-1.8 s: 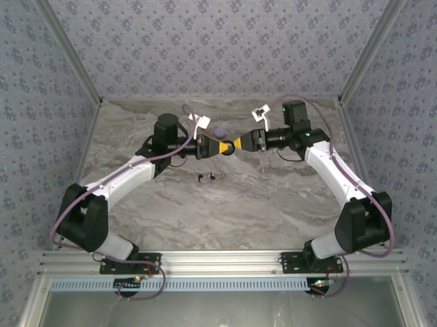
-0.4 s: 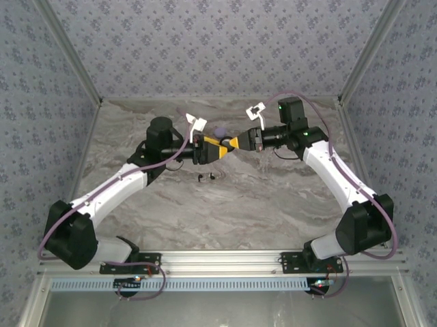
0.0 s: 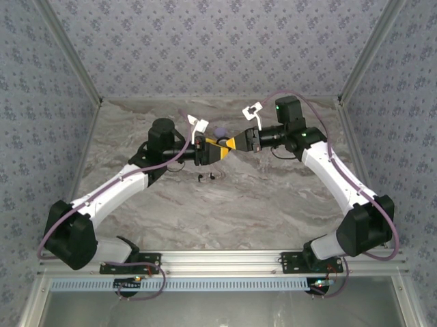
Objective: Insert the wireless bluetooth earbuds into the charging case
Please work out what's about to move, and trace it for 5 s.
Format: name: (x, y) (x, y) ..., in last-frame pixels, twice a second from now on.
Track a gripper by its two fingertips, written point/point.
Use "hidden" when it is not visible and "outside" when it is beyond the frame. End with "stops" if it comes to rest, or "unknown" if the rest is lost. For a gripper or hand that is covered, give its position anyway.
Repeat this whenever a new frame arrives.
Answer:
black charging case: (224, 144) (224, 145) (224, 145) (224, 146) (225, 157) (225, 160) (225, 161) (226, 161) (223, 161) (211, 159) (198, 163)
robot's left gripper: (224, 147)/(227, 151) (223, 147)/(227, 150) (224, 147)/(227, 150) (225, 149)/(226, 150) (225, 161)/(227, 163) (225, 160)/(226, 164) (226, 161)/(227, 165) (226, 163)/(227, 166) (226, 162)/(227, 165) (211, 163)/(213, 166) (199, 166)/(201, 169)
robot's right gripper: (228, 144)/(229, 143) (227, 144)/(229, 143) (227, 146)/(229, 145) (228, 148)/(232, 146) (233, 154)/(239, 150) (230, 164)/(237, 158) (230, 163)/(238, 157) (232, 159)/(241, 154) (239, 150)/(250, 146) (238, 155)/(247, 154) (219, 167)/(222, 167)

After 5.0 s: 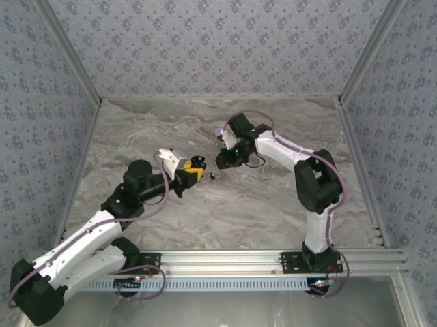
black wireless earbud: (212, 176) (212, 176) (212, 176) (218, 176) (226, 178) (227, 178) (227, 178) stops
robot's right gripper: (218, 167)/(222, 167) (206, 169)/(208, 169) (206, 173)/(208, 173) (213, 173)/(215, 172) (222, 174)/(224, 174) (227, 171)/(229, 171) (229, 171)/(230, 170) (230, 174)/(231, 173) (230, 176)/(231, 176) (228, 181)/(230, 181) (225, 180)/(231, 178)

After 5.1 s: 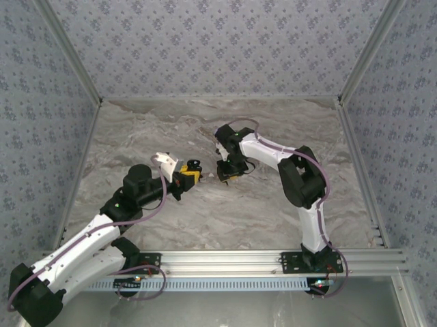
black charging case: (194, 166) (194, 166) (193, 166) (193, 166) (193, 166) (194, 166) (200, 168) (205, 170) (209, 169) (213, 168) (218, 168)
black wireless earbud: (226, 181) (226, 181) (226, 181) (226, 181) (227, 181) (227, 181) (231, 178) (235, 176) (236, 169) (234, 158) (230, 153)
robot's left gripper: (194, 170)/(197, 173) (194, 170)/(197, 173) (194, 171)/(197, 173) (194, 171)/(196, 173) (194, 170)/(196, 173) (194, 171)/(197, 173) (201, 173)/(204, 175) (207, 176)/(210, 177) (210, 173)/(213, 175) (214, 172)/(216, 173) (218, 172)/(221, 173)
robot's right gripper: (224, 180)/(231, 178) (221, 181)/(229, 179) (220, 180)/(228, 178) (221, 180)/(227, 178) (222, 181)/(227, 179) (224, 180)/(227, 179) (231, 179)/(234, 178) (236, 174)/(239, 175) (233, 165)/(236, 165) (232, 154)/(235, 155) (228, 148)/(230, 148)

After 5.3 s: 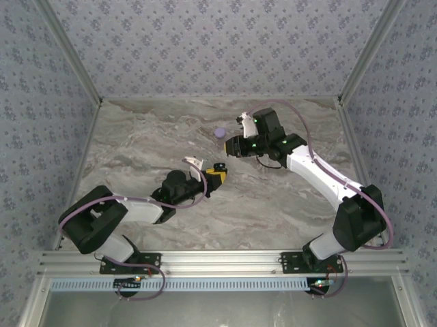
black charging case: (220, 168) (221, 164) (221, 161) (221, 160) (220, 160) (220, 160) (220, 161) (221, 161) (221, 161) (221, 162) (211, 164)
black wireless earbud: (227, 152) (224, 151) (223, 154) (222, 158) (222, 160) (221, 161) (221, 161) hidden hidden hidden hidden
robot's left gripper: (221, 172)/(223, 173) (222, 168)/(225, 169) (222, 166)/(225, 167) (223, 163)/(225, 165) (222, 164)/(224, 165) (221, 164)/(224, 165) (222, 165)/(225, 166) (223, 164)/(225, 166) (224, 165)/(226, 166) (224, 165)/(226, 167) (219, 166)/(222, 168)
robot's right gripper: (225, 148)/(228, 148) (221, 147)/(224, 147) (221, 150)/(224, 149) (220, 150)/(223, 150) (220, 155)/(223, 154) (219, 156)/(223, 155) (218, 160)/(223, 158) (221, 159)/(226, 158) (221, 160)/(227, 158) (222, 158)/(232, 155) (235, 147)/(249, 145)

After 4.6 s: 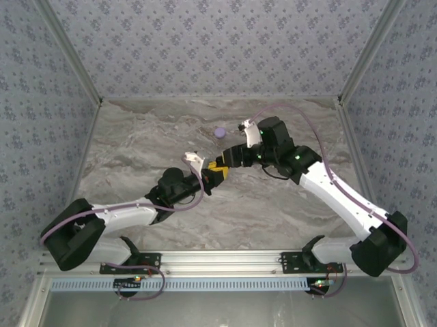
black charging case: (221, 162) (207, 165) (192, 167) (180, 170) (176, 171) (175, 170) (176, 171) (181, 173) (187, 174) stops
black wireless earbud: hidden hidden hidden (184, 172) (180, 172) (180, 172) (181, 173) (185, 175) (191, 177) stops
black wireless earbud: hidden hidden hidden (200, 178) (200, 178) (201, 178) (207, 178) (221, 179) (233, 180) stops
robot's left gripper: (223, 166)/(226, 168) (216, 166)/(219, 168) (200, 171)/(203, 173) (180, 174)/(184, 176) (178, 176)/(181, 177) (177, 175)/(181, 177) (177, 176)/(181, 177) (182, 178)/(185, 180) (188, 179)/(191, 181) stops
robot's right gripper: (223, 155)/(235, 152) (239, 148)/(253, 147) (229, 167)/(241, 166) (202, 174)/(210, 173) (199, 178)/(207, 176) (198, 177)/(205, 175) (201, 177)/(205, 176) (227, 177)/(231, 176) (230, 178)/(238, 177) stops

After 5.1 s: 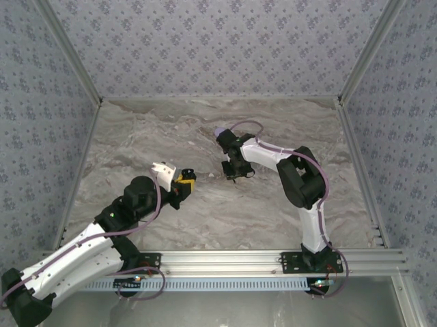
black charging case: (188, 175) (189, 176) (192, 175) (196, 173) (199, 172) (204, 168) (209, 162) (208, 159) (208, 156) (206, 156) (203, 158)
black wireless earbud: (193, 177) (193, 178) (196, 176) (200, 175) (203, 173) (208, 169) (213, 163) hidden hidden hidden (206, 161)
black wireless earbud: (234, 180) (234, 180) (234, 179) (232, 170) (230, 162) (223, 155) (212, 150) (209, 152) (206, 155) (205, 155) (202, 159)
robot's left gripper: (189, 179)/(192, 181) (189, 180)/(192, 181) (193, 179)/(196, 180) (197, 180)/(200, 182) (200, 176)/(203, 178) (204, 172)/(207, 173) (210, 166)/(213, 167) (211, 160)/(213, 161) (210, 159)/(213, 160) stops
robot's right gripper: (232, 177)/(237, 176) (232, 177)/(236, 176) (233, 176)/(237, 176) (234, 171)/(238, 172) (229, 160)/(233, 160) (223, 148)/(227, 149) (211, 145)/(215, 145) (207, 148)/(211, 147) (206, 149)/(209, 148) (205, 149)/(209, 148) (210, 148)/(213, 147)

